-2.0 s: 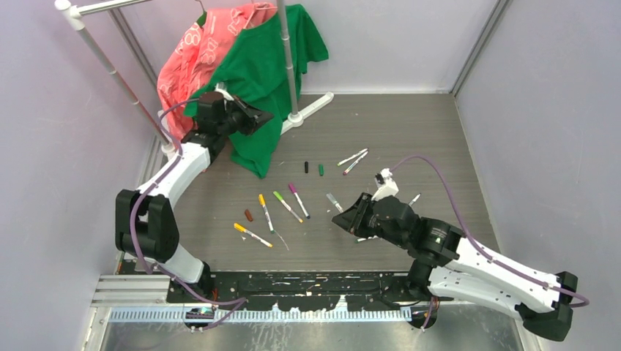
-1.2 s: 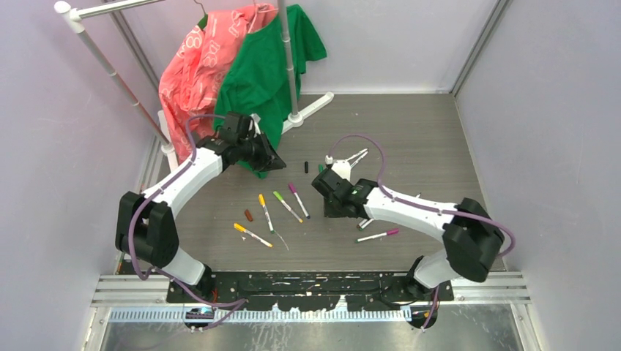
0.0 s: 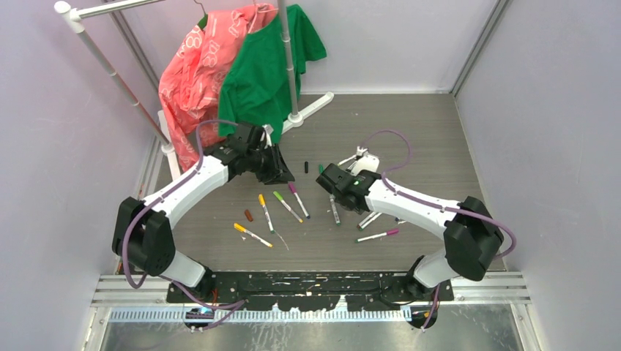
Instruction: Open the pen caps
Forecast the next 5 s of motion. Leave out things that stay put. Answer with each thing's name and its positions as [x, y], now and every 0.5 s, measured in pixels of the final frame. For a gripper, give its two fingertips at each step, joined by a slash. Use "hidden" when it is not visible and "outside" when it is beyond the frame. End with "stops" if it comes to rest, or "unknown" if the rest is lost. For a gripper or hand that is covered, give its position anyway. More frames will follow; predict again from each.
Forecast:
white marker with brown end: [369, 217] [369, 217] [369, 217] [369, 217] [368, 217] [355, 211] [333, 201] [320, 200] [317, 200] [319, 198] [322, 195]
green pen cap: hidden hidden hidden hidden hidden hidden [328, 180] [317, 180] [314, 180] [314, 178] [317, 171]
robot's left gripper: [288, 181]/[294, 179] [288, 184]/[293, 182] [288, 184]/[293, 182] [288, 184]/[293, 182] [288, 184]/[293, 182] [290, 186]/[295, 184] [304, 186]/[309, 183] [314, 180]/[319, 176] [317, 179]/[319, 178] [319, 179]/[320, 178] [319, 171]/[320, 170]
robot's right gripper: [348, 197]/[358, 201] [362, 205]/[369, 209] [365, 211]/[371, 215] [365, 214]/[372, 218] [365, 215]/[370, 218] [364, 215]/[364, 215] [335, 201]/[335, 201] [320, 202]/[321, 202] [317, 202]/[317, 202] [310, 199]/[315, 200] [311, 194]/[313, 194]

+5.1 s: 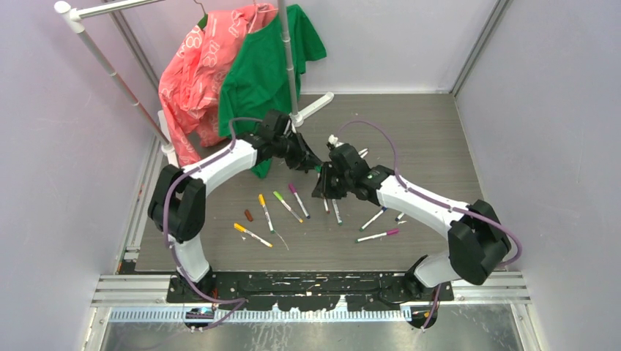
white marker with brown end: [323, 194] [337, 206] [350, 182] [358, 175] stops
green pen cap: [317, 170] [299, 147] [296, 163] [289, 171] stops
white marker with blue tip: [372, 220] [372, 220] [372, 220] [372, 220] [372, 220] [372, 220] [372, 220] [372, 220] [371, 219] [365, 212] [342, 204]
robot's left gripper: [319, 165]/[321, 164] [302, 141]/[303, 140] [295, 169]/[297, 168] [289, 170]/[293, 169] [288, 171]/[293, 170] [284, 168]/[291, 166] [280, 161]/[289, 159] [278, 167]/[287, 165] [278, 170]/[287, 168] [279, 171]/[288, 169] [293, 169]/[300, 166]
robot's right gripper: [313, 195]/[315, 195] [329, 207]/[331, 207] [353, 173]/[355, 174] [360, 175]/[362, 176] [359, 171]/[364, 174] [366, 162]/[376, 167] [370, 199]/[381, 205] [370, 210]/[380, 217] [366, 215]/[375, 221] [367, 218]/[367, 218] [343, 199]/[344, 200]

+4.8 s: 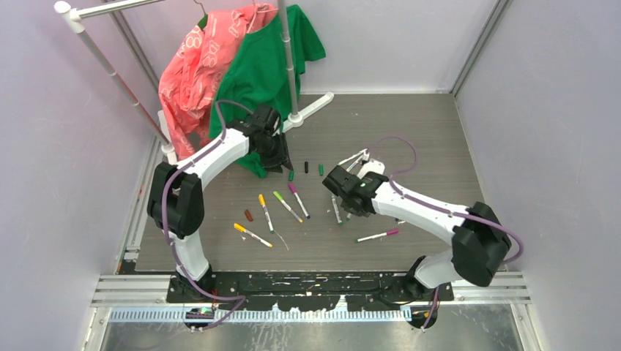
white marker with blue tip: [354, 205] [328, 203] [318, 196] [313, 191] [314, 190] [317, 188] [322, 184] [331, 183] [351, 178] [367, 172] [369, 173]
blue pen cap: hidden [328, 182] [316, 176] [311, 172] [311, 172] hidden hidden hidden [299, 142] [297, 151] [291, 161]
robot's left gripper: [283, 171]/[291, 168] [303, 167]/[310, 163] [312, 173]/[319, 169] [315, 173]/[321, 169] [316, 175]/[318, 174] [320, 169]/[321, 168] [322, 164]/[323, 163] [330, 163]/[332, 161] [301, 140]/[302, 139] [298, 156]/[300, 155] [290, 167]/[293, 167]
robot's right gripper: [355, 207]/[356, 207] [329, 203]/[330, 203] [315, 196]/[316, 196] [313, 191]/[314, 191] [313, 192]/[314, 192] [311, 189]/[315, 190] [318, 186]/[320, 186] [329, 183]/[331, 183] [343, 198]/[345, 199] [362, 180]/[364, 181] [369, 182]/[371, 182]

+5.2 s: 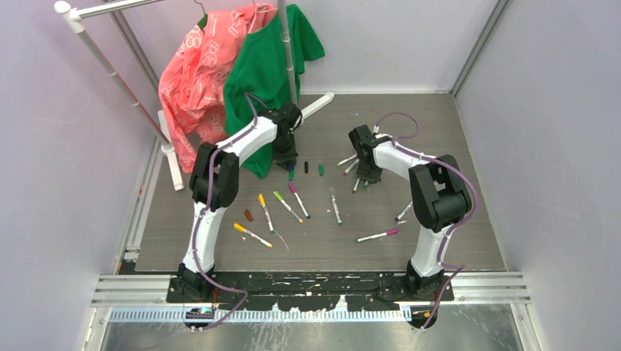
white marker with brown end: [359, 178] [359, 178] [359, 178] [359, 178] [359, 178] [359, 178] [359, 178] [359, 178] [356, 177] [342, 169] [339, 166]
white marker with blue tip: [370, 174] [371, 180] [372, 182] [372, 182] [372, 182] [372, 182] [372, 182] [372, 182] [360, 175] [347, 169] [343, 167]
white marker with black end: [408, 207] [408, 207] [408, 207] [408, 207] [408, 207] [408, 207] [408, 207] [395, 191] [370, 172] [364, 168] [370, 169]
robot's right gripper: [368, 181]/[371, 182] [366, 179]/[372, 181] [371, 170]/[382, 174] [390, 192]/[402, 199] [397, 205]/[409, 213] [402, 210]/[414, 218] [404, 213]/[406, 214] [390, 197]/[392, 198] [365, 179]/[367, 180] [357, 175]/[370, 179] [363, 184]/[377, 193]

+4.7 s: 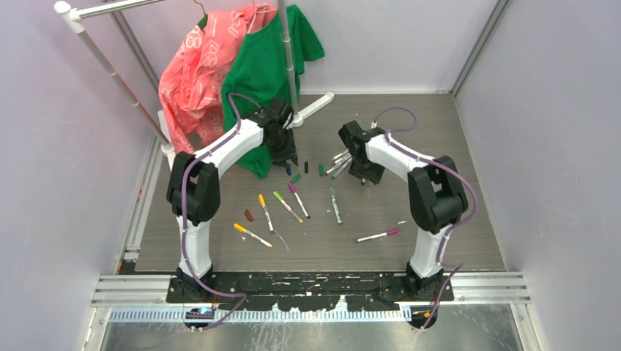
white marker with black end: [365, 169] [374, 170] [379, 172] [385, 172] [389, 172] stops
white marker with green end: [372, 238] [372, 238] [372, 238] hidden hidden hidden hidden [375, 240] [362, 226] [336, 205] [326, 201]
magenta pen cap: [392, 232] [392, 232] hidden hidden hidden hidden hidden hidden hidden hidden [322, 182]
robot's left gripper: [288, 166]/[296, 163] [285, 174]/[294, 172] [286, 179]/[295, 177] [286, 180]/[294, 179] [286, 181]/[295, 180] [287, 182]/[295, 180] [287, 182]/[295, 180] [287, 182]/[295, 180] [290, 179]/[299, 177] [310, 183]/[317, 180] [322, 183]/[329, 179]
robot's right gripper: [362, 178]/[375, 183] [360, 201]/[373, 211] [354, 222]/[364, 233] [360, 231]/[370, 242] [372, 240]/[383, 251] [369, 233]/[379, 244] [369, 232]/[378, 243] [374, 237]/[377, 242] [372, 235]/[372, 235] [335, 199]/[335, 199] [326, 200]/[326, 200]

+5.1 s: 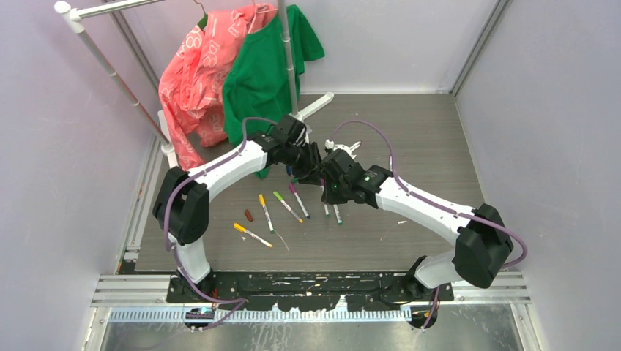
white marker with green end: [325, 202] [327, 200] [323, 202] [325, 201] [327, 197] [345, 208] [361, 197] [356, 174] [356, 171] [359, 173] [360, 175]
magenta pen cap: [322, 182] [325, 180] [319, 182] [321, 181] [323, 177] [319, 150] [313, 154] [301, 167] [298, 169] [298, 169] hidden
robot's left gripper: [323, 183]/[330, 180] [319, 183]/[327, 179] [325, 186]/[329, 184] [329, 184]/[331, 182] [328, 181]/[330, 180] [325, 151]/[327, 150] [314, 155]/[317, 154] [301, 169]/[304, 168] [298, 167]/[303, 167] [292, 163]/[298, 162] [266, 161]/[273, 159]
robot's right gripper: [325, 198]/[326, 198] [327, 195]/[327, 195] [323, 198]/[324, 198] [323, 197]/[327, 197] [324, 198]/[324, 198] [347, 207]/[348, 207] [362, 198]/[364, 198] [356, 175]/[358, 176] [354, 173]/[360, 175] [353, 171]/[363, 173] [318, 172]/[330, 171]

